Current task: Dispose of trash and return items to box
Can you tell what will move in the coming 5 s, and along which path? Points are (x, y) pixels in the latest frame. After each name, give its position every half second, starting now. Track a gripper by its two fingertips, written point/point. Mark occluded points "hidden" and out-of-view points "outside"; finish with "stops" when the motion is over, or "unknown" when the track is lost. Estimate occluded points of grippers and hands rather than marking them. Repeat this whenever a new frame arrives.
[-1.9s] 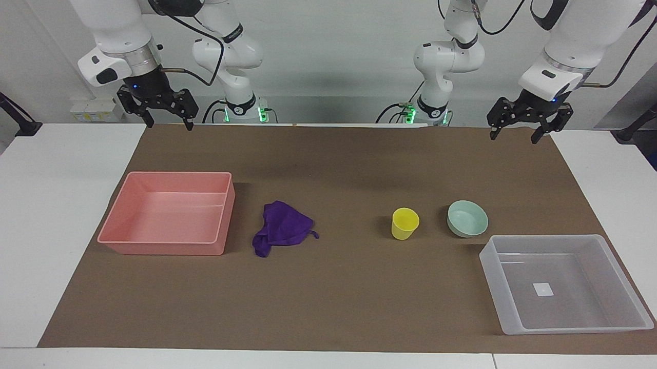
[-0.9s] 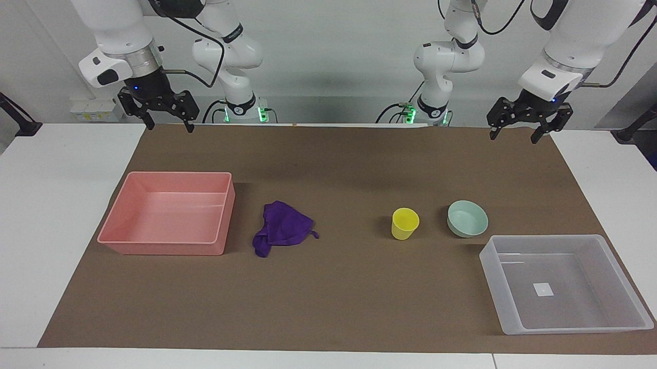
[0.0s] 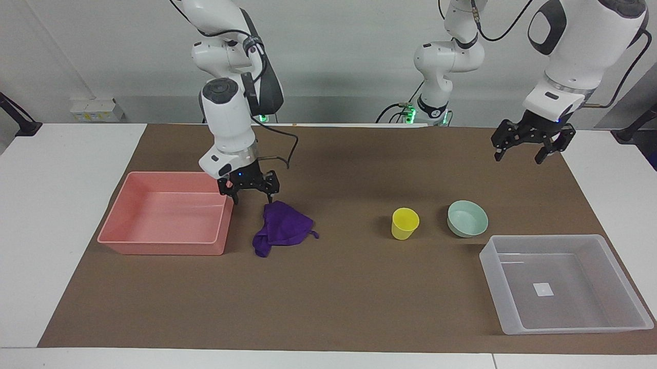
purple cloth: (283, 228) (283, 228) (284, 228) (285, 228) (274, 206) (236, 187) (185, 191) (181, 212) (189, 220) stops
pale green bowl: (467, 218) (467, 218) (467, 218) (467, 218) (468, 218) (473, 214) (494, 214) (527, 231) (546, 260) (548, 279) (540, 285)
robot's left gripper: (500, 159)/(537, 161) (479, 192)/(512, 194) (479, 207)/(508, 208) (475, 216)/(503, 218) (477, 220)/(493, 221) (489, 217)/(490, 217) (515, 213)/(516, 213) (552, 229)/(553, 229) (570, 263)/(571, 263) (569, 278)/(570, 278) (555, 283)/(557, 283)
robot's right gripper: (238, 203)/(269, 201) (248, 221)/(277, 219) (258, 227)/(282, 225) (279, 224)/(283, 224) (272, 200)/(275, 201) (235, 176)/(238, 176) (175, 178)/(179, 178) (173, 208)/(176, 208) (171, 214)/(188, 213) (188, 197)/(219, 198) (182, 164)/(216, 166)

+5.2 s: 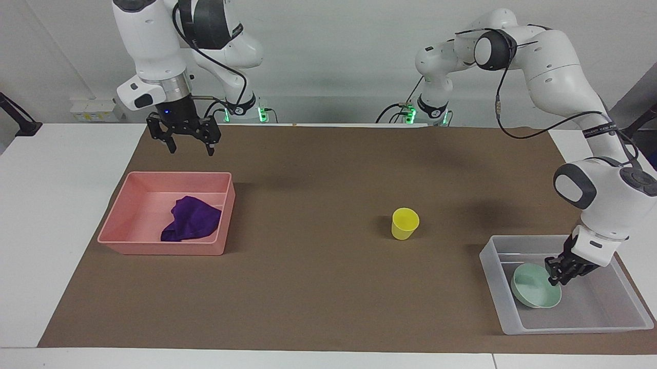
yellow cup: (404, 223) (404, 223) (404, 223) (404, 223) (404, 223) (404, 223) (406, 224) (426, 225) (485, 235) (538, 250) (553, 264)
robot's left gripper: (555, 283)/(562, 282) (549, 266)/(584, 266) (505, 219)/(541, 220) (448, 203)/(481, 205) (413, 206)/(443, 209) (404, 220)/(432, 224) (411, 227)/(419, 228) (436, 227)/(437, 227) (499, 235)/(500, 235) (557, 247)/(558, 247) (573, 261)/(574, 261)
robot's right gripper: (176, 152)/(211, 154) (155, 119)/(192, 122) stops

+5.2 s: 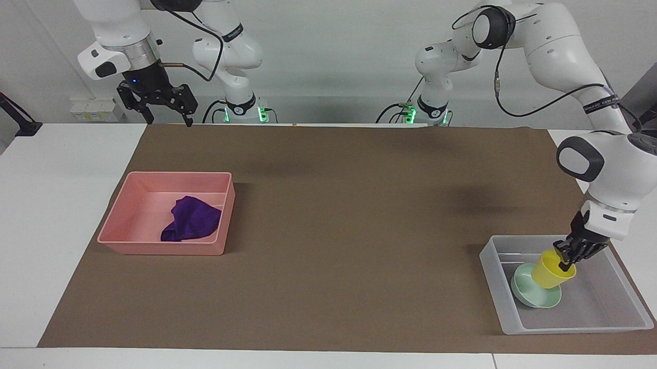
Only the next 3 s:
yellow cup: (552, 269) (537, 275) stops
robot's left gripper: (566, 268)/(567, 268) (551, 275)/(552, 275) (538, 274)/(561, 274) (518, 225)/(555, 230) (510, 176)/(549, 183) (501, 160)/(540, 167) (504, 146)/(543, 153)

